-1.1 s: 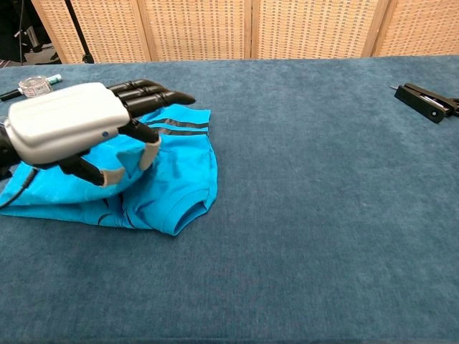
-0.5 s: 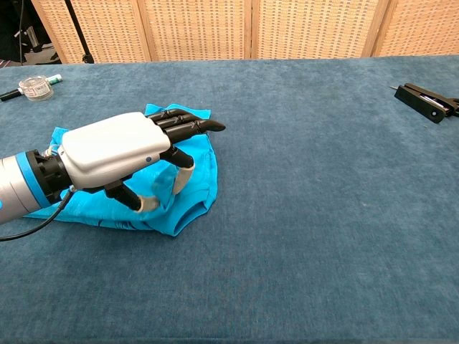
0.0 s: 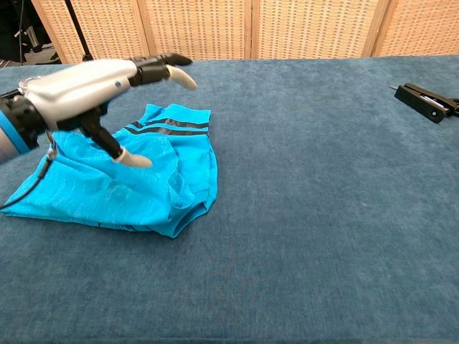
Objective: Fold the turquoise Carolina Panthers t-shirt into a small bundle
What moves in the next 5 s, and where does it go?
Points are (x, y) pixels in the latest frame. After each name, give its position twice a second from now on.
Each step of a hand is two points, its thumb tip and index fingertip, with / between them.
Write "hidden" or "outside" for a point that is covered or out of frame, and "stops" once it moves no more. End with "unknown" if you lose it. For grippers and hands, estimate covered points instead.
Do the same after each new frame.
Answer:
five-fingered robot hand: (151, 164)/(196, 88) (137, 150)/(162, 115) (139, 149)/(158, 126) (144, 153)/(159, 134) (146, 156)/(153, 137) (148, 152)/(151, 135) (146, 144)/(148, 128) (159, 132)/(161, 118) (178, 126)/(182, 115) (191, 132)/(199, 122) (192, 134)/(215, 103)

